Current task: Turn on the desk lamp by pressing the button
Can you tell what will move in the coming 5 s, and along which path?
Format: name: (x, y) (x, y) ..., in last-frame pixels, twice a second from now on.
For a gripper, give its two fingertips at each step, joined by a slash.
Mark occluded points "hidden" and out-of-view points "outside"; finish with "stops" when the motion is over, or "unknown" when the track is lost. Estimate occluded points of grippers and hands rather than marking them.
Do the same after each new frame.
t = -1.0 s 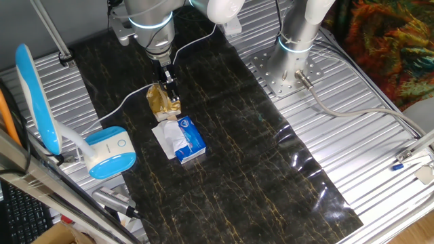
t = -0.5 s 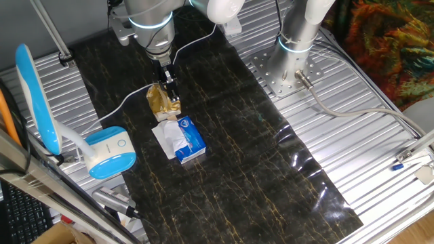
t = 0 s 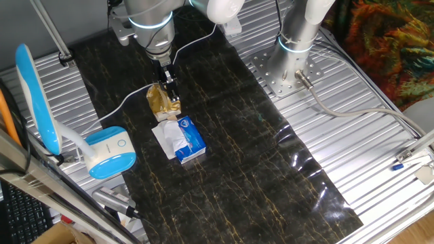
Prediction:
gripper: (173, 100)/(160, 78) (173, 99)/(161, 79) (172, 95)/(162, 86) (168, 94)/(166, 93) (165, 95)/(165, 95) (156, 100)/(156, 100) (153, 101)/(153, 101) (152, 100)/(152, 100) (147, 105)/(147, 105) (137, 115)/(137, 115) (128, 123)/(128, 123)

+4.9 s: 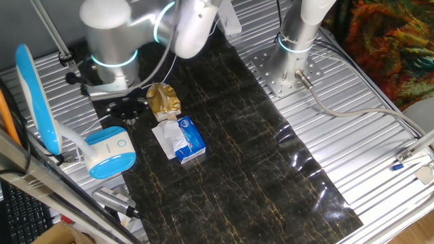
gripper: (129, 122)/(129, 122) (126, 130)/(126, 130) (130, 130)/(125, 131) (134, 131)/(122, 133) (134, 134)/(122, 136) (136, 136)/(123, 139) (139, 137)/(122, 141) (140, 138)/(123, 143) (142, 138)/(125, 142) (142, 139)/(125, 143) (137, 132)/(120, 136)

